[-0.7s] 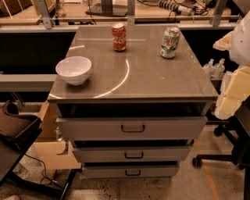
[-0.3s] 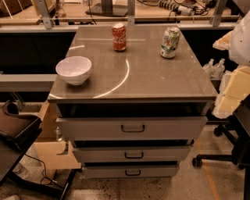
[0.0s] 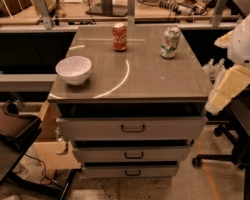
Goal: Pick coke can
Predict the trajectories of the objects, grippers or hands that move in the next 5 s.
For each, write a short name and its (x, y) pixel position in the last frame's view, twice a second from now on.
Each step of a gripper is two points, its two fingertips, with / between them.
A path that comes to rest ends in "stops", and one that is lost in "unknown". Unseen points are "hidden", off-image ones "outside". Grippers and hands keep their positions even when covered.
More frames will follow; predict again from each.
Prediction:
robot gripper: (211, 110)/(216, 43) (192, 109)/(217, 57) (178, 96)/(215, 58) (171, 81)/(213, 53) (170, 80)/(212, 51) (163, 76)/(206, 47) (147, 62)/(190, 37) (131, 48)/(173, 27) (122, 44)/(163, 24) (118, 44)/(155, 26) (113, 45)/(148, 28)

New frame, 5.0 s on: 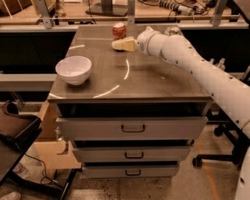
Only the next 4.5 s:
red coke can: (119, 37) (119, 37) (119, 37) (120, 36) (121, 36) (121, 36) (120, 36) (120, 36) (124, 31) (128, 27)
robot gripper: (113, 45)/(148, 28) (111, 44)/(145, 27) (110, 42)/(143, 26) (111, 33)/(131, 25) (112, 30)/(127, 24) (113, 30)/(126, 25) (112, 30)/(126, 25) (112, 30)/(126, 25) (115, 26)/(130, 20) (118, 22)/(134, 15)

